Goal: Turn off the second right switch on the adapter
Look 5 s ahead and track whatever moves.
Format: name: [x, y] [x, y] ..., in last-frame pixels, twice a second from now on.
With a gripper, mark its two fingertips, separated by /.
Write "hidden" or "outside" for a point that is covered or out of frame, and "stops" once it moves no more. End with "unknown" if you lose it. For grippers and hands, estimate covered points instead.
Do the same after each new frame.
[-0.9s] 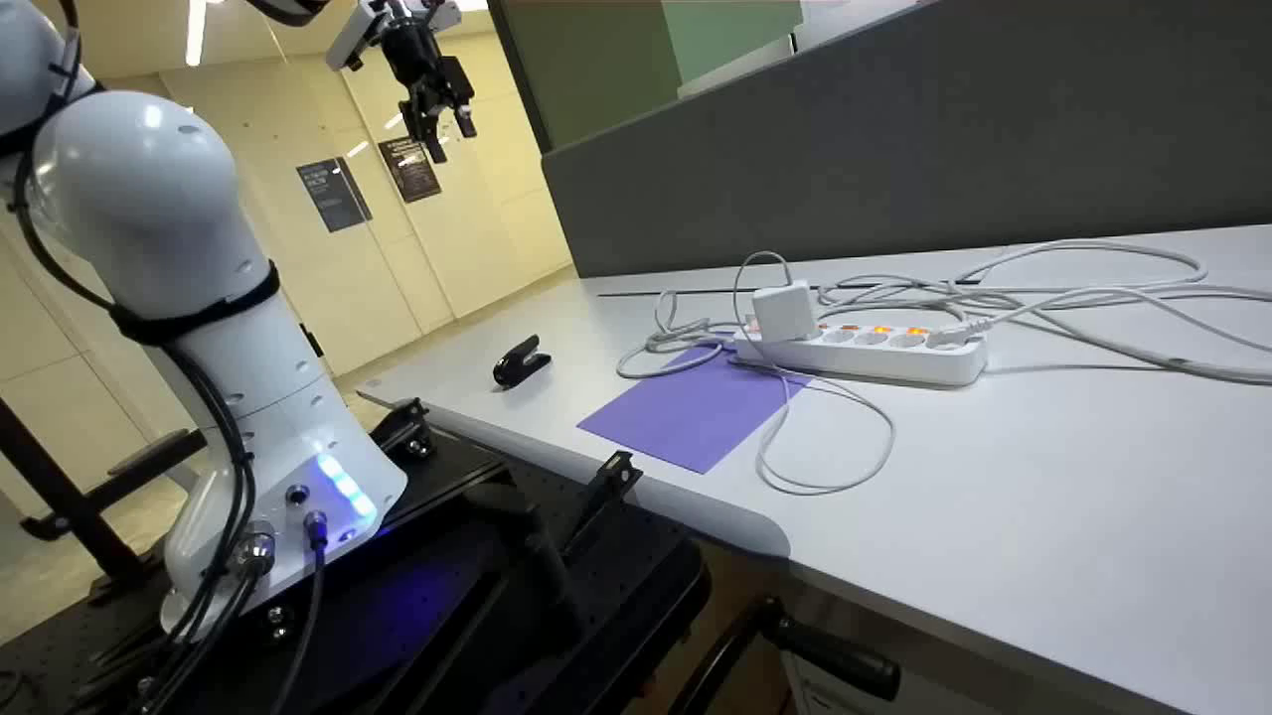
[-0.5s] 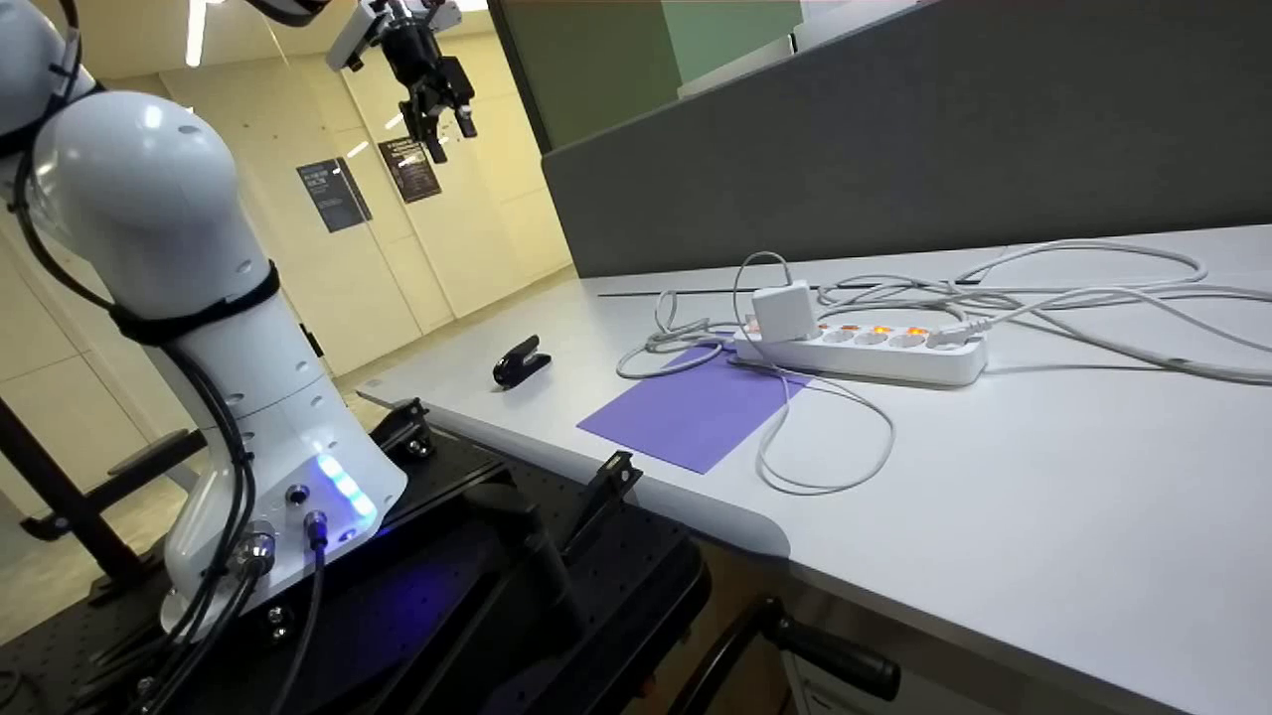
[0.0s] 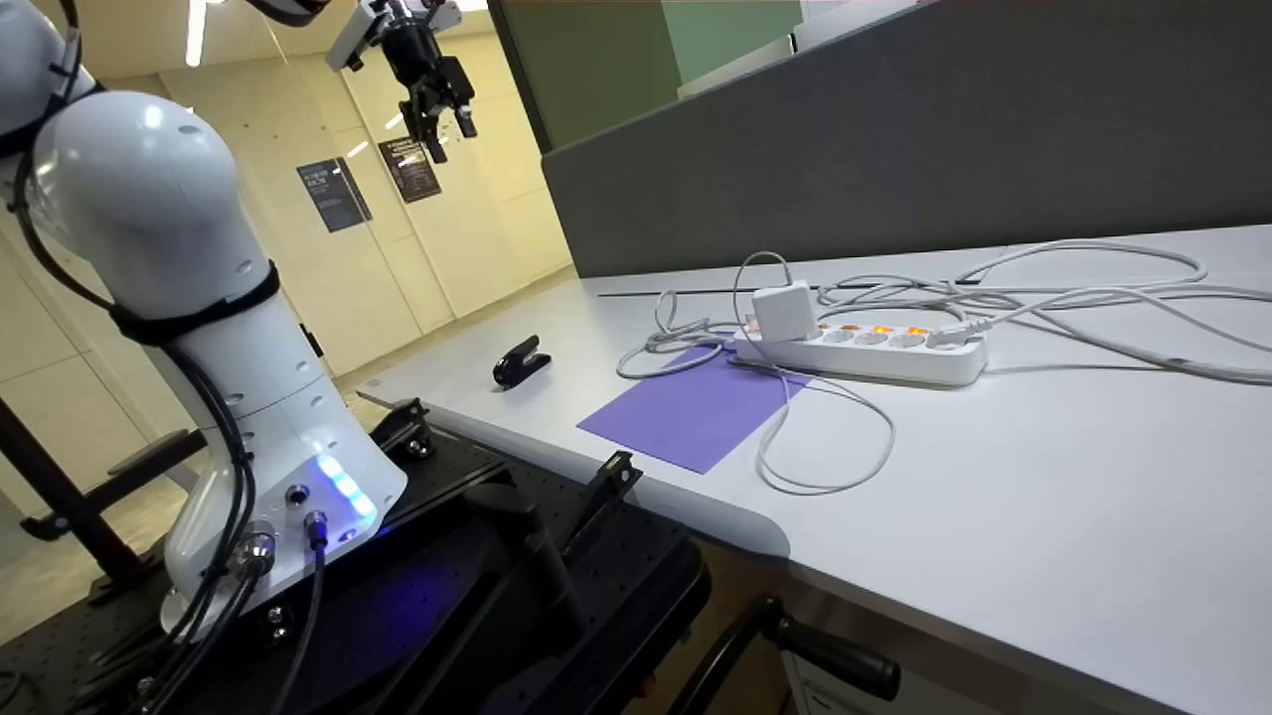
gripper: [473, 137]/[445, 160] [534, 134]/[508, 156] [595, 168]/[572, 180] [599, 172]/[576, 183] [652, 151]/[634, 163] [724, 145]/[683, 162] [748, 144]/[694, 168] [783, 149]/[717, 175] [869, 169]/[809, 191] [876, 216]/[859, 220] [871, 249]/[870, 249]

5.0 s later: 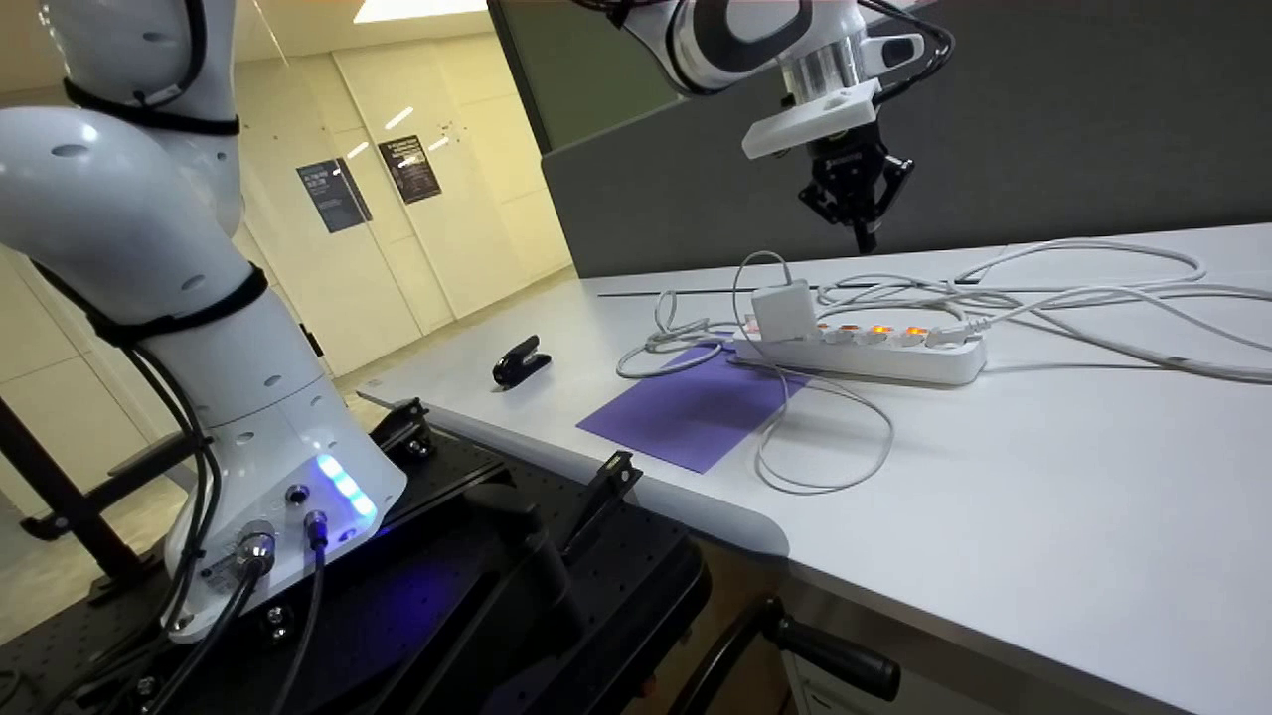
gripper: [871, 249]/[870, 249] [871, 260]/[870, 260] [864, 296]/[864, 296] [872, 316]/[871, 316] [882, 319]/[882, 319] [887, 314]/[886, 314] [875, 314]/[875, 314] [876, 319]/[876, 319] stops

